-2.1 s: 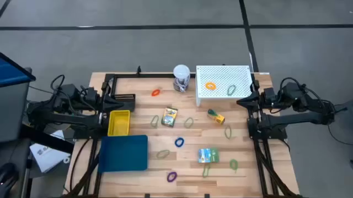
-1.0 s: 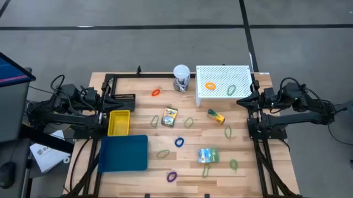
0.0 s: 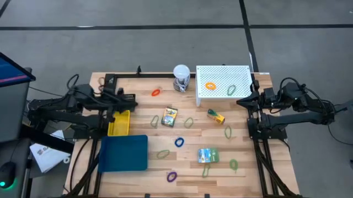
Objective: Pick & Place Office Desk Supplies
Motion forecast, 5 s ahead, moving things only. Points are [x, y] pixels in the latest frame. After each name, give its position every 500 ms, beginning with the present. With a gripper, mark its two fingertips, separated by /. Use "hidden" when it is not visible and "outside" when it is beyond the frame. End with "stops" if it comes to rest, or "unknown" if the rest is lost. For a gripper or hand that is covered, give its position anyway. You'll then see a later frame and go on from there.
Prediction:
yellow and green crayon box: [216, 116] [216, 116] [216, 116] [216, 116] [216, 116] [216, 116] [216, 116] [216, 116] [205, 126] [196, 129] [189, 129]
robot's left gripper: [141, 106]/[141, 106] [150, 132]/[150, 132] [164, 111]/[163, 112] [158, 102]/[158, 107] [154, 111]/[153, 117] [153, 116]/[151, 122] [152, 114]/[151, 120] [152, 114]/[151, 120] [154, 117]/[153, 123] [166, 121]/[167, 127] [181, 119]/[178, 126]
robot's right gripper: [236, 103]/[236, 102] [235, 99]/[235, 98] [230, 109]/[230, 108] [219, 117]/[220, 113] [214, 120]/[220, 111] [217, 120]/[223, 112] [216, 121]/[220, 114] [217, 122]/[220, 118] [209, 131]/[210, 128] [193, 129]/[193, 126] [194, 132]/[193, 129]

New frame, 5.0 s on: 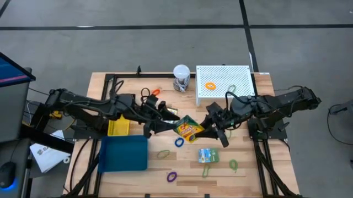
yellow and green crayon box: [189, 129] [187, 120] [186, 119] [186, 123] [150, 147] [125, 157] [118, 154] [114, 149] [116, 144] stops
robot's left gripper: [181, 119]/[178, 126] [184, 121]/[181, 129] [183, 120]/[183, 123] [181, 123]/[180, 126] [148, 144]/[147, 147] [123, 153]/[123, 157] [121, 151]/[120, 155] [115, 145]/[115, 149] [116, 140]/[115, 147] [114, 139]/[114, 146] [140, 151]/[137, 157]
robot's right gripper: [194, 132]/[193, 129] [192, 126]/[191, 123] [192, 125]/[191, 122] [191, 124]/[190, 118] [190, 122]/[190, 115] [190, 122]/[189, 114] [190, 123]/[190, 115] [190, 124]/[190, 115] [190, 124]/[190, 115] [190, 123]/[189, 115] [199, 128]/[200, 120]

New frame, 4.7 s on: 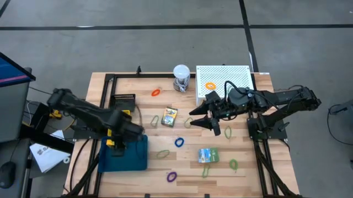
robot's left gripper: [119, 144]/[119, 151] [155, 147]/[153, 153] [163, 144]/[162, 149] [182, 146]/[183, 148] [191, 153]/[194, 154] [198, 155]/[203, 157] [194, 155]/[199, 156] [195, 156]/[200, 157] [197, 156]/[201, 156] stops
robot's right gripper: [190, 123]/[190, 114] [210, 135]/[213, 126] [220, 146]/[226, 141] [216, 153]/[223, 150] [216, 152]/[220, 148] [220, 158]/[222, 153] [221, 160]/[222, 154] [221, 159]/[222, 153] stops

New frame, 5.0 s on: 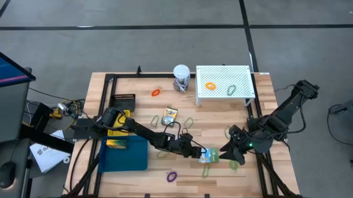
blue and green box: [208, 155] [211, 156] [210, 153] [204, 149] [181, 148] [150, 151] [133, 156] [117, 162] stops
robot's left gripper: [198, 154]/[201, 154] [203, 158]/[206, 159] [204, 157]/[204, 157] [200, 152]/[200, 152] [177, 148]/[177, 148] [146, 148]/[146, 148] [128, 151]/[128, 151] [113, 158]/[113, 158] [123, 159]/[123, 159] [135, 148]/[139, 150] [118, 161]/[119, 162]
robot's right gripper: [219, 157]/[220, 151] [219, 158]/[220, 151] [219, 158]/[220, 152] [218, 157]/[218, 151] [216, 155]/[216, 148] [213, 150]/[213, 144] [211, 146]/[211, 141] stops

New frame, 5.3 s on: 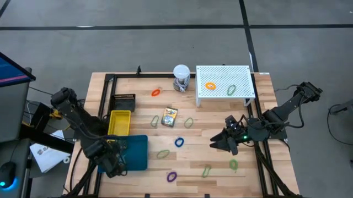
yellow and green crayon box: [117, 145] [135, 159] stops
robot's left gripper: [109, 166]/[109, 166] [125, 157]/[125, 157] [122, 139]/[122, 139] [117, 150]/[117, 150] [127, 148]/[127, 148] [123, 145]/[123, 145] [125, 148]/[125, 148] [155, 136]/[155, 136] [165, 111]/[165, 111] [163, 112]/[165, 113] [163, 112]/[172, 116]
robot's right gripper: [210, 145]/[210, 140] [210, 145]/[210, 140] [210, 146]/[211, 141] [212, 148]/[212, 142] [211, 146]/[212, 141] [210, 146]/[211, 141] [211, 150]/[212, 144] [211, 148]/[212, 142] [207, 137]/[210, 134] [195, 139]/[199, 136] [201, 138]/[204, 135]

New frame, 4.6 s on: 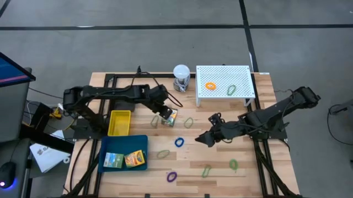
yellow, blue and black box: [169, 117] [169, 117] [169, 117] [170, 117] [172, 118] [176, 116] [154, 140] [132, 154] [125, 159] stops
robot's left gripper: [165, 112]/[168, 114] [162, 112]/[172, 116] [163, 110]/[169, 112] [163, 115]/[169, 116] [168, 115]/[169, 115] [173, 115]/[173, 115] [154, 134]/[154, 134] [123, 150]/[123, 150] [127, 153]/[127, 153] [129, 152]/[129, 156] [148, 145]/[148, 150]
robot's right gripper: [196, 140]/[200, 137] [202, 138]/[205, 136] stops

